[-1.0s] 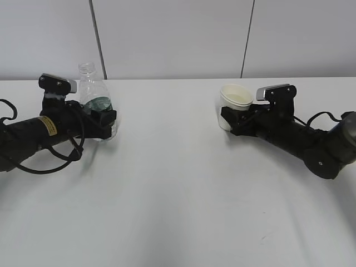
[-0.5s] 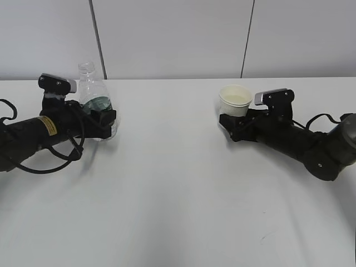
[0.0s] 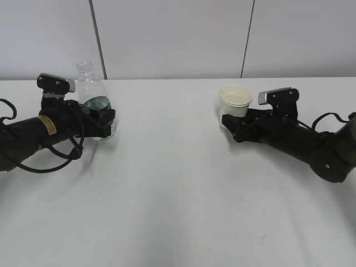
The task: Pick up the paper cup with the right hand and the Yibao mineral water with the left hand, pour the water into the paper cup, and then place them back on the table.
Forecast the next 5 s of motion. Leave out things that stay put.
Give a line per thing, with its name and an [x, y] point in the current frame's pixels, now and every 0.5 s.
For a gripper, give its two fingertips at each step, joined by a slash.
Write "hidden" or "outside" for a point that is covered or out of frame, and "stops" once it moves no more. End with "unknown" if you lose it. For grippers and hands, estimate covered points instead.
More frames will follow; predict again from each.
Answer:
robot's left gripper: [102, 110]/[113, 114] [102, 110]/[113, 114] [102, 110]/[113, 114] [103, 111]/[113, 115] [100, 112]/[117, 118] [97, 102]/[115, 109] [89, 72]/[109, 80] [66, 44]/[90, 51] [35, 24]/[61, 27] [15, 19]/[43, 17] outside/[27, 40]
robot's right gripper: [227, 120]/[247, 115] [233, 121]/[254, 115] [243, 99]/[266, 92] [244, 95]/[267, 88] [244, 95]/[267, 88] [244, 95]/[267, 88] [250, 77]/[275, 70] [268, 40]/[296, 32] [301, 22]/[333, 19] outside [339, 17]/outside

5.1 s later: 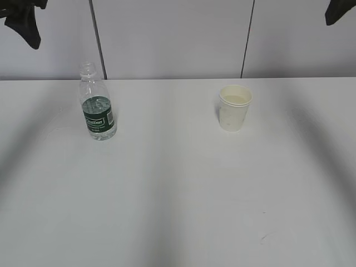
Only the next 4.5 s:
robot's left gripper: [0, 42]/[30, 41] outside/[2, 46] outside outside stops
robot's right gripper: [334, 18]/outside [349, 56]/outside outside outside stops

